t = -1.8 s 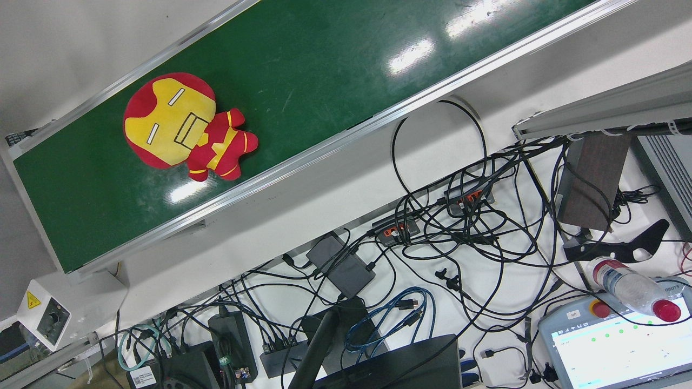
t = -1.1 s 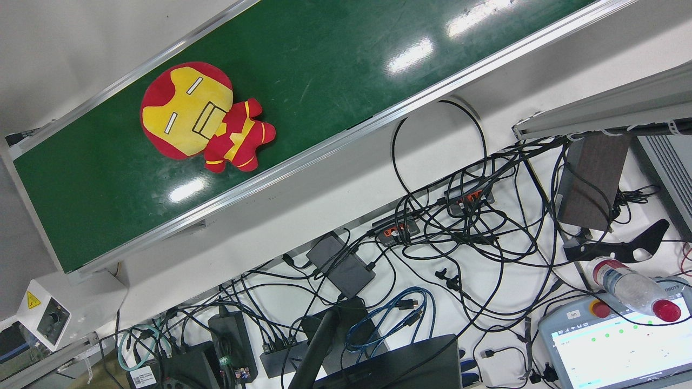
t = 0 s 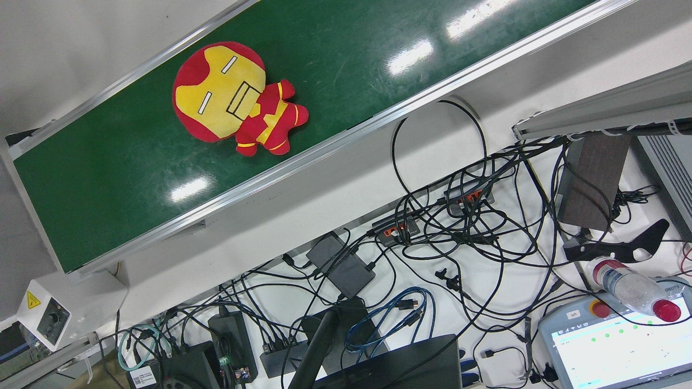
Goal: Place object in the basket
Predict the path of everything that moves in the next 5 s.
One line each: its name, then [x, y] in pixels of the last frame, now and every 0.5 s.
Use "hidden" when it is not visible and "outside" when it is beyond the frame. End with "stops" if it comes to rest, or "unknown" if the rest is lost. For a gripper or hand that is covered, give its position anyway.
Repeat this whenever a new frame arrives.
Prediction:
red and yellow Iron Man plush toy: [237, 97] [252, 88] [268, 80] [283, 71] [299, 62] [314, 53] [331, 45] [348, 38] [366, 32] [384, 26] [402, 22]

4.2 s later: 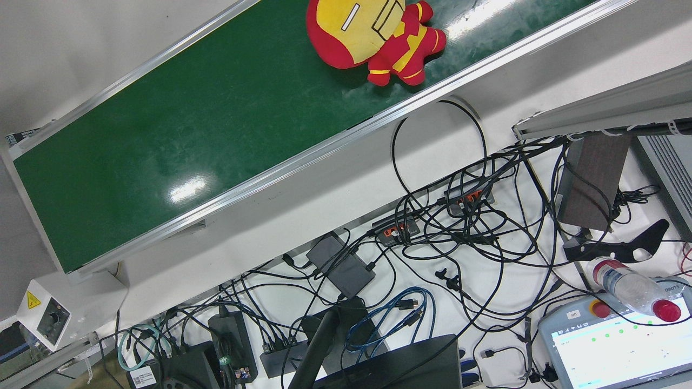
red and yellow Iron Man plush toy: [373, 29] [391, 24] [410, 20] [431, 16] [453, 12] [477, 9] [502, 7] [526, 5] hidden hidden hidden

